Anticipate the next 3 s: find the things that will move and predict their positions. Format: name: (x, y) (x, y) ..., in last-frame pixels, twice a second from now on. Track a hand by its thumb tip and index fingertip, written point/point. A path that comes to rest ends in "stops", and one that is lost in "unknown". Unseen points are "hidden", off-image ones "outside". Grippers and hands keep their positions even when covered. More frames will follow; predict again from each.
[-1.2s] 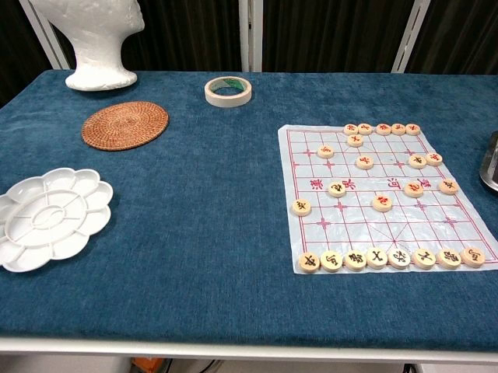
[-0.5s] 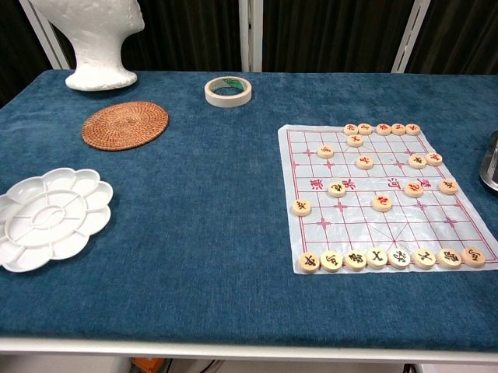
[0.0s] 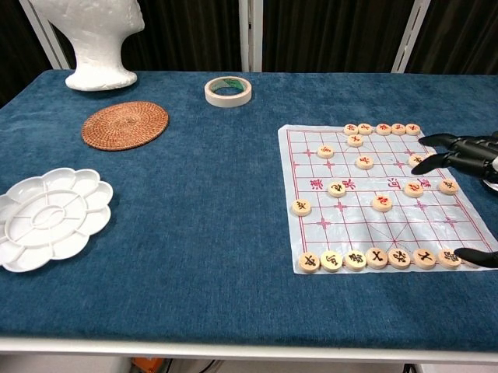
round wooden xiangqi piece with black character: (398, 259) (398, 259) (398, 259) (398, 259) (398, 257) (399, 248) (399, 237)
robot hand: (455, 252)/(413, 172) (430, 268)/(395, 209) (415, 271)/(386, 228) (409, 267)/(386, 237) (405, 268)/(387, 245) (406, 260)/(390, 237) (404, 247)/(389, 227)

